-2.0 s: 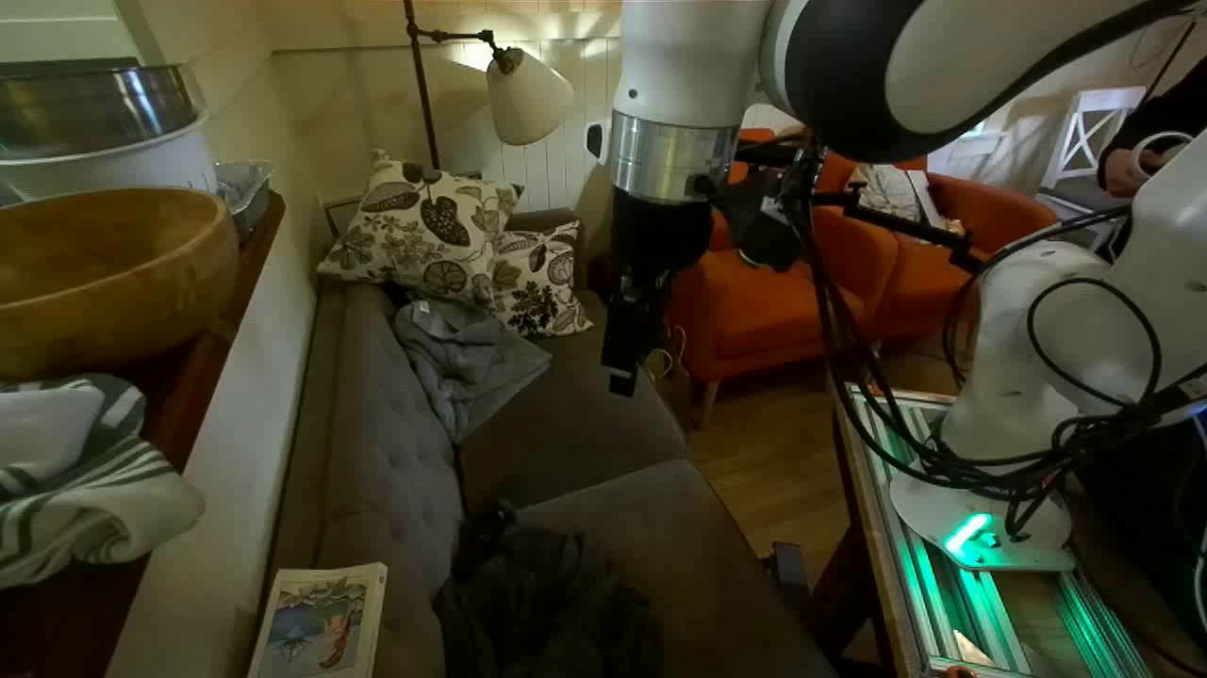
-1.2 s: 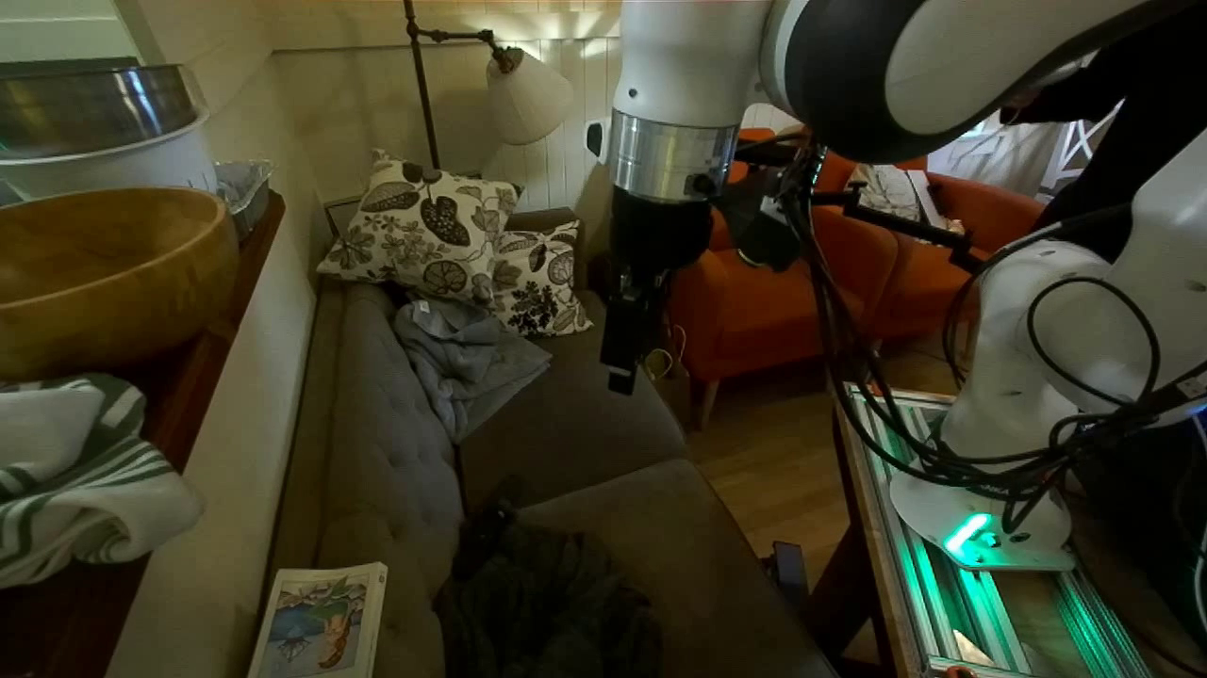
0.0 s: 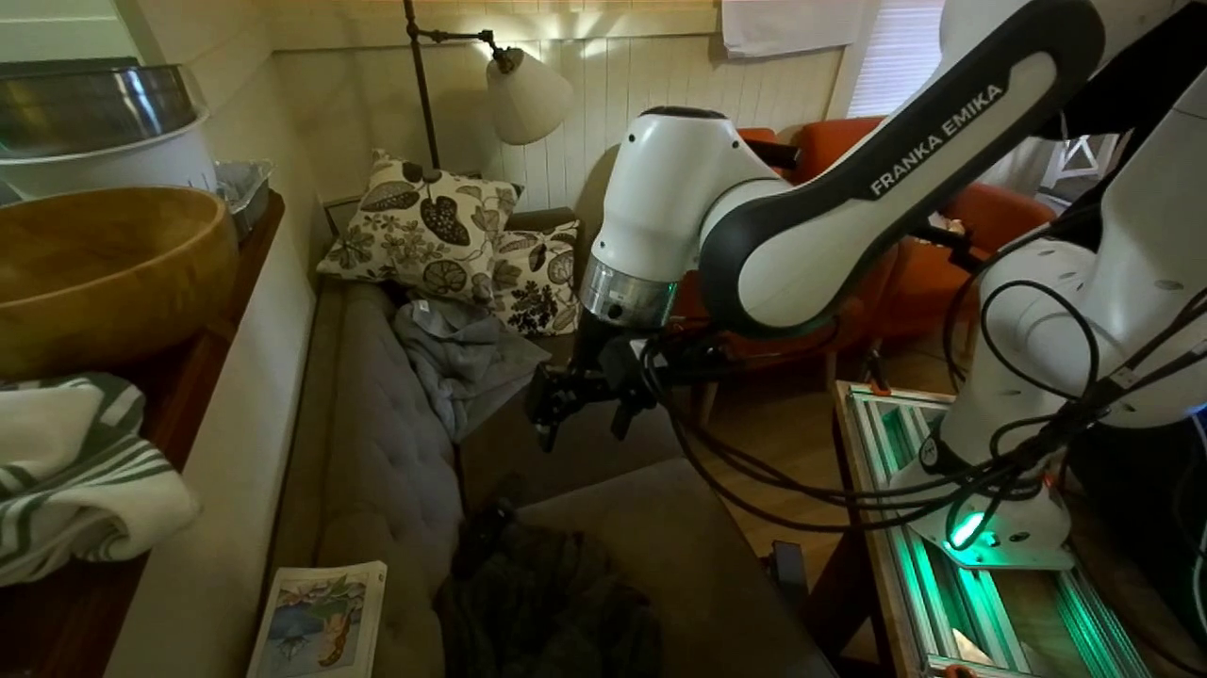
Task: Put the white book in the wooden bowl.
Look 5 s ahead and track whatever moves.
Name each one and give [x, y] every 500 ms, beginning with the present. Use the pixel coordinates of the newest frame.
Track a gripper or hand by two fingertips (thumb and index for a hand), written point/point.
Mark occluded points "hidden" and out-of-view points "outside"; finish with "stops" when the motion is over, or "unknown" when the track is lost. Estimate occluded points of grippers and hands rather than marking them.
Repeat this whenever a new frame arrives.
white VR controller: hidden hidden [1094, 186] [1079, 154] [1053, 99] [1053, 87] [1062, 89] [1071, 92] [1075, 96] [1081, 103] [1093, 118]
human hand: outside outside [1083, 186]/[1069, 203] [1069, 151]/[1054, 168] [1045, 91]/[1029, 108] [1047, 78]/[1028, 98] [1058, 82]/[1035, 105] [1069, 86]/[1042, 113] [1073, 90]/[1045, 115] [1079, 97]/[1050, 121] [1091, 111]/[1059, 134]
gripper: [613, 435]/[547, 445] [594, 427]/[529, 427] [576, 389]/[515, 377] [567, 440]/[502, 432] [562, 463]/[498, 456] [523, 497]/[459, 494] [483, 573]/[417, 574] [467, 618]/[399, 626] [466, 617]/[397, 624] [466, 617]/[398, 623] [453, 612]/[386, 623]

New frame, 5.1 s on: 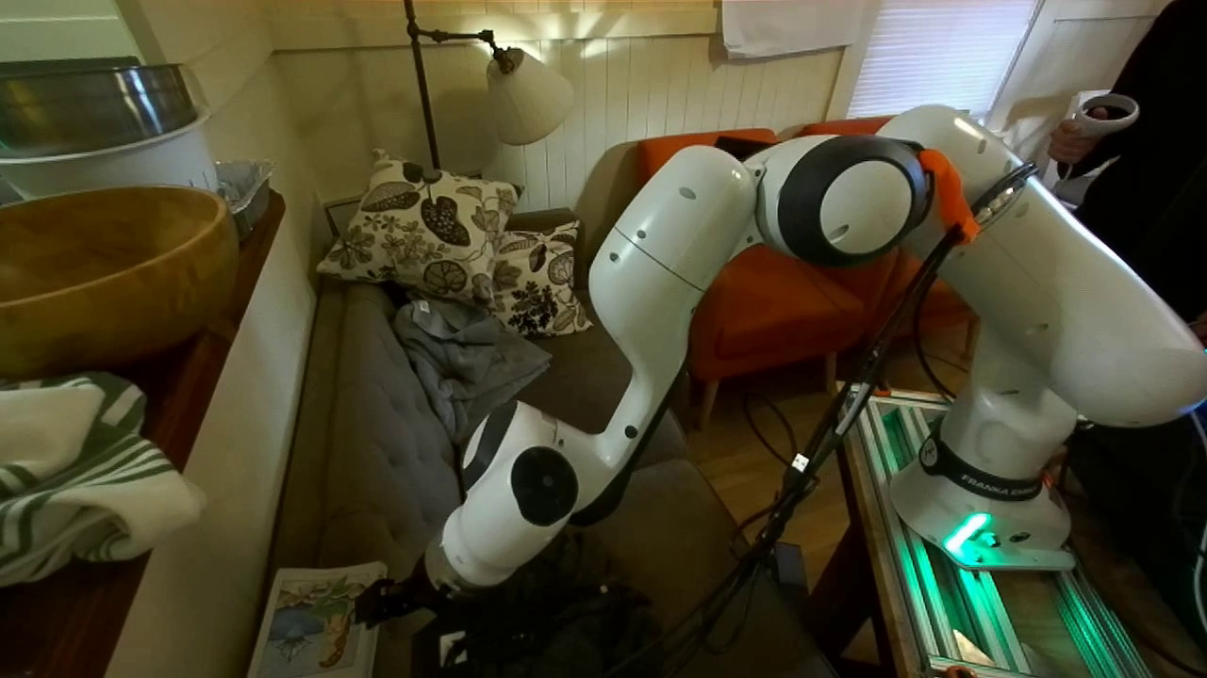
white illustrated book: [319, 627] [319, 627] [318, 627] [312, 620] [303, 608] [334, 578] [392, 537] [399, 412] [413, 351] [394, 265] [358, 126]
white VR controller: [1096, 122] [1089, 137] [1086, 144] [1087, 109] [1088, 50] hidden hidden hidden hidden hidden [1081, 23]
human hand: [1094, 115]/[1062, 137] [1085, 130]/[1053, 153] [1081, 136]/[1049, 161] [1083, 103]/[1051, 126] [1087, 46]/[1056, 66] outside outside outside outside [1092, 55]/[1074, 68] [1087, 23]/[1059, 37]
gripper: [439, 609]/[371, 622] [407, 619]/[337, 635] [395, 623]/[325, 637] [364, 631]/[324, 639] [328, 631]/[306, 634] [365, 586]/[344, 587] [419, 513]/[399, 510] [426, 393]/[407, 384] [442, 342]/[423, 331] [428, 240]/[409, 226] [395, 68]/[374, 43]

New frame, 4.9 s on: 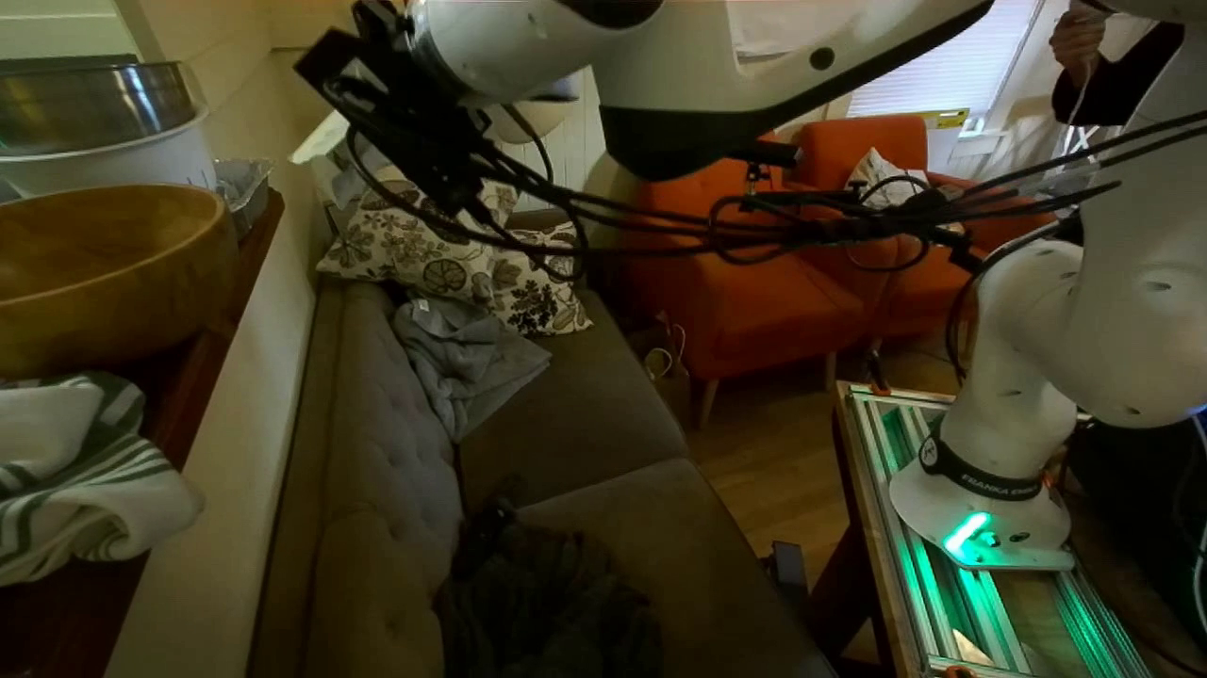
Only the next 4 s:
white illustrated book: [368, 136] [291, 60] [206, 91] [159, 80] [96, 104] [82, 149] [60, 165] [95, 239] [115, 271]
white VR controller: [1088, 17] [1032, 61] hidden hidden hidden hidden hidden [1017, 96] [1050, 65]
human hand: [1094, 17]/[1066, 30] [1039, 59]/[1014, 79] [1061, 78]/[1041, 94] [1066, 72]/[1041, 85] outside outside outside outside [1054, 58]/[1026, 79]
gripper: [404, 95]/[384, 73] outside [272, 69]/[252, 41] [254, 57]/[233, 26] [181, 77]/[159, 45] [165, 139]/[147, 110] [125, 152]/[105, 122] [118, 130]/[81, 72] [124, 117]/[56, 4]

